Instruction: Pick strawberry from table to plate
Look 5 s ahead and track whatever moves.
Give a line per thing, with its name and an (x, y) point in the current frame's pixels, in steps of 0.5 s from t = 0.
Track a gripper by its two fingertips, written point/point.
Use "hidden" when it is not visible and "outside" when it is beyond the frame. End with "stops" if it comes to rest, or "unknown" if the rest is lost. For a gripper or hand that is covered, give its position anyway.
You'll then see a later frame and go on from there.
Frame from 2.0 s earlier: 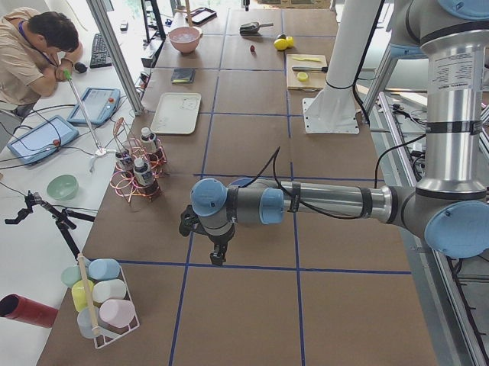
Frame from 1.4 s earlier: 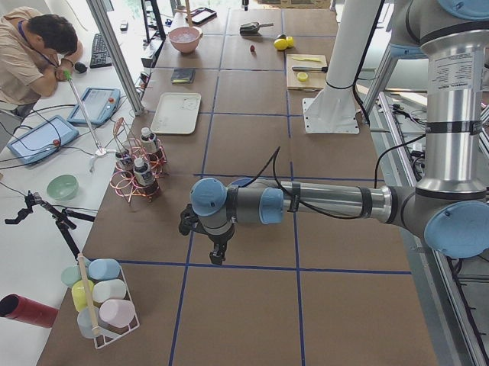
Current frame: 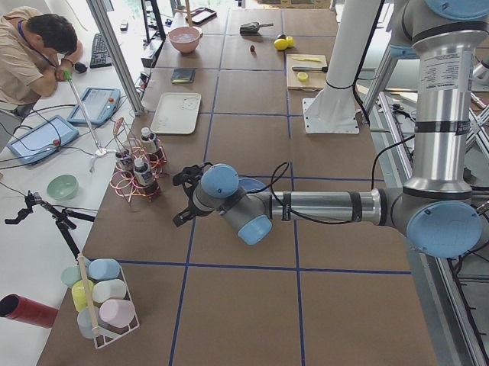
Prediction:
blue plate: (249, 194) (249, 194) (249, 192) (249, 191) (248, 189) (241, 141) (242, 116) (246, 110) (251, 111) stops
robot's left gripper: (182, 221)/(204, 208) (207, 226)/(221, 208) (228, 227)/(233, 214) (236, 223)/(241, 212) (239, 210)/(240, 210) (232, 164)/(232, 163) (234, 127)/(234, 126) (244, 126)/(244, 125) (244, 127)/(246, 122) (221, 135)/(231, 121) (189, 185)/(205, 170)

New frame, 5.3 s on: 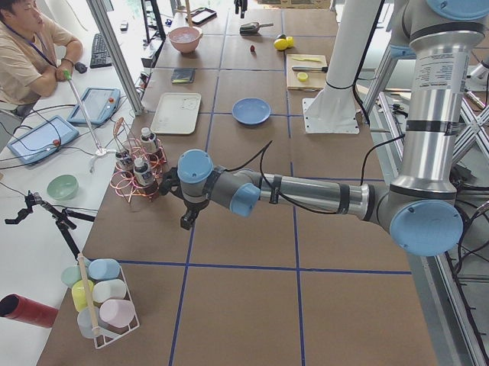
red strawberry: (252, 49) (252, 49) (252, 49) (252, 49) (252, 49) (252, 49) (250, 55) (247, 73) (244, 91) (247, 101) (250, 110)
robot's left gripper: (191, 224)/(204, 202) (204, 275)/(216, 250) (215, 270)/(225, 244) (214, 268)/(224, 241) (214, 266)/(224, 240) stops
robot's right gripper: (241, 21)/(237, 17) (244, 27)/(239, 22) (249, 36)/(245, 30) (249, 49)/(245, 43) (251, 53)/(247, 47) (252, 55)/(250, 51) (248, 56)/(246, 53) (237, 70)/(236, 68) (241, 96)/(241, 93) (246, 113)/(246, 110) (248, 116)/(248, 111)

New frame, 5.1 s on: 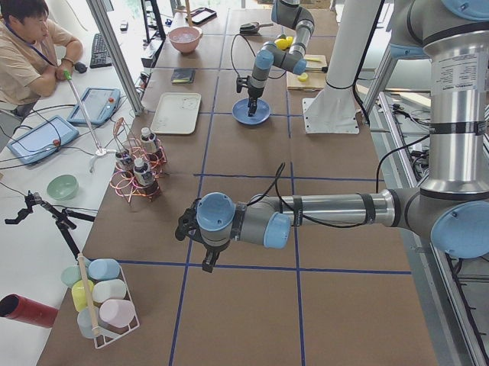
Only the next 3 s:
robot's right gripper: (247, 116)/(247, 109) (230, 101)/(231, 91) (212, 57)/(210, 48) (218, 23)/(216, 15) (235, 19)/(234, 12) (238, 19)/(238, 12) (238, 19)/(238, 12)

